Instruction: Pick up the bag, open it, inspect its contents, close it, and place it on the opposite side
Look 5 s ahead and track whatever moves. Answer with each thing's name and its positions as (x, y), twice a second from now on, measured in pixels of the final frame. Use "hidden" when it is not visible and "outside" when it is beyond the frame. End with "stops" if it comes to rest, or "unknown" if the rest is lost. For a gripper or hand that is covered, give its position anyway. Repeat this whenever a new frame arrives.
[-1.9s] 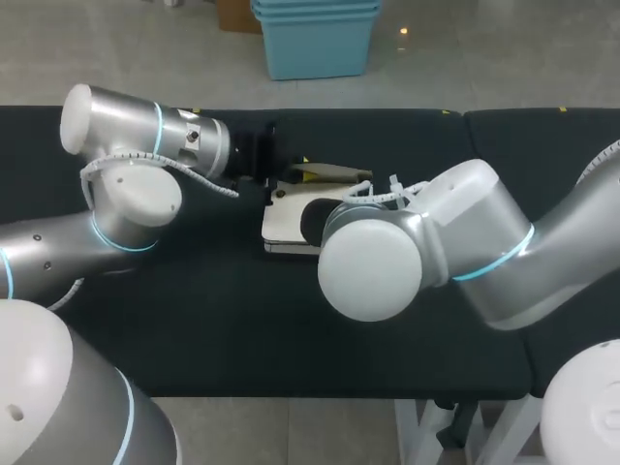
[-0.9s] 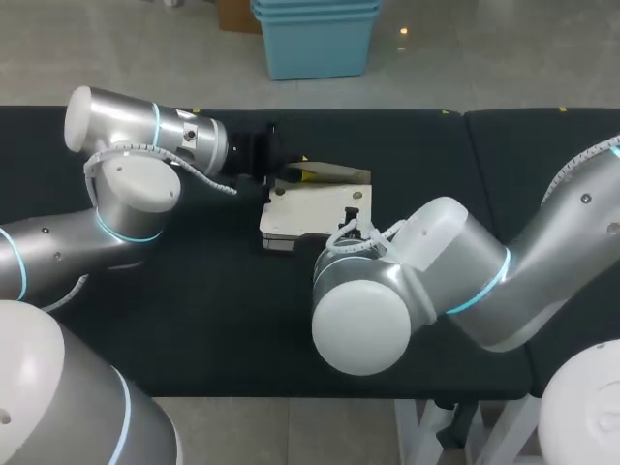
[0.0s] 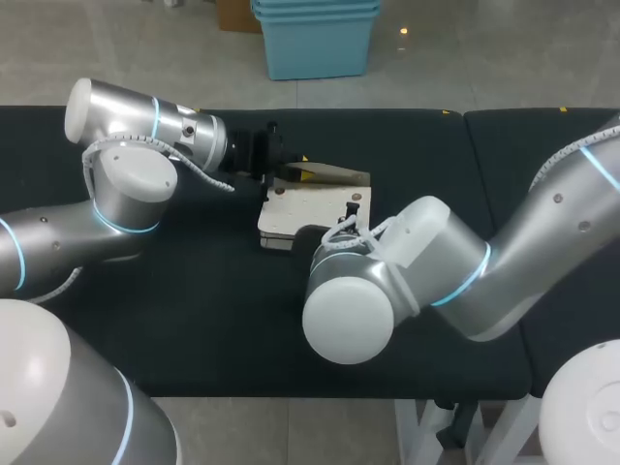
robot's left gripper: (309, 170) (309, 171) (302, 166) (299, 162) (299, 159) (299, 174) (298, 194) (293, 202) (297, 197) (295, 202) (292, 192)

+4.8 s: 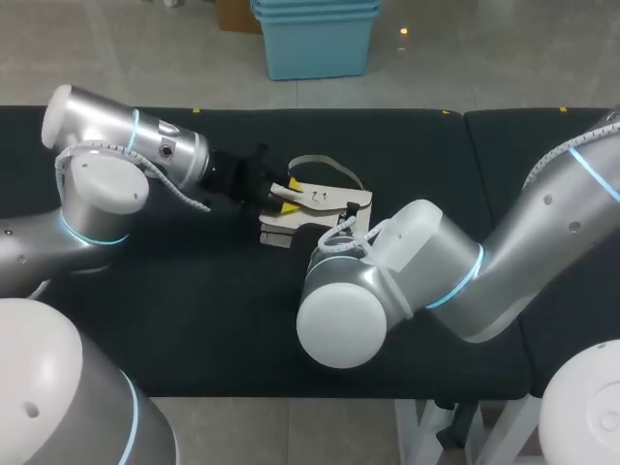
robot's left gripper: (294, 197) (287, 188) (280, 171) (272, 166) (266, 156) (262, 160) (265, 162) (261, 172) (254, 184) (258, 191) (260, 190)
robot's right gripper: (345, 231) (344, 225) (354, 213) (365, 190) (388, 179) (391, 174) (394, 167) (397, 176) (392, 178) (390, 187) (380, 203)

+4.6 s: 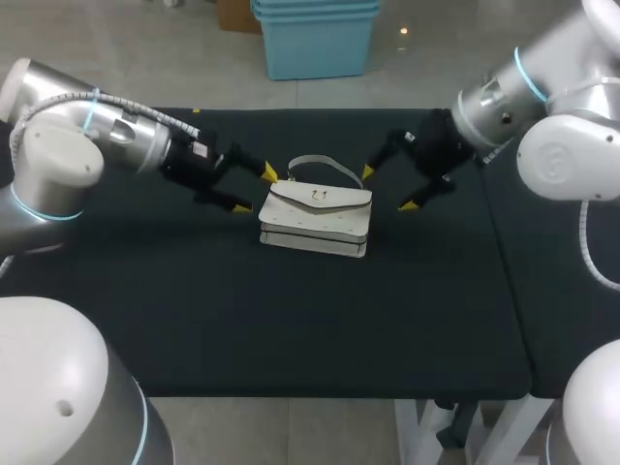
robot's left gripper: (257, 191) (262, 190) (269, 190) (273, 192) (274, 194) (274, 195) (273, 195) (271, 194) (265, 200) (267, 205) (262, 198)
robot's right gripper: (388, 190) (376, 204) (370, 203) (364, 206) (363, 210) (364, 208) (365, 207) (369, 204) (399, 204) (422, 198) (445, 190)

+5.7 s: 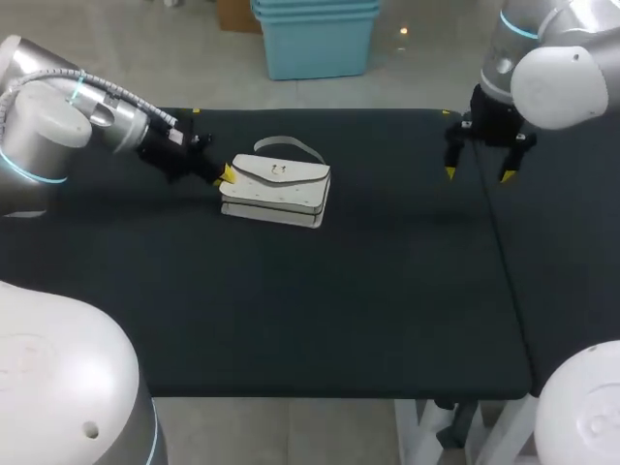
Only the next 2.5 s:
white handbag: (276, 187) (229, 171) (190, 158) (152, 146) (129, 136) (124, 133)
robot's left gripper: (226, 177) (182, 164) (142, 154) (104, 142) (80, 135) (75, 130)
robot's right gripper: (480, 173) (501, 161) (518, 146) stops

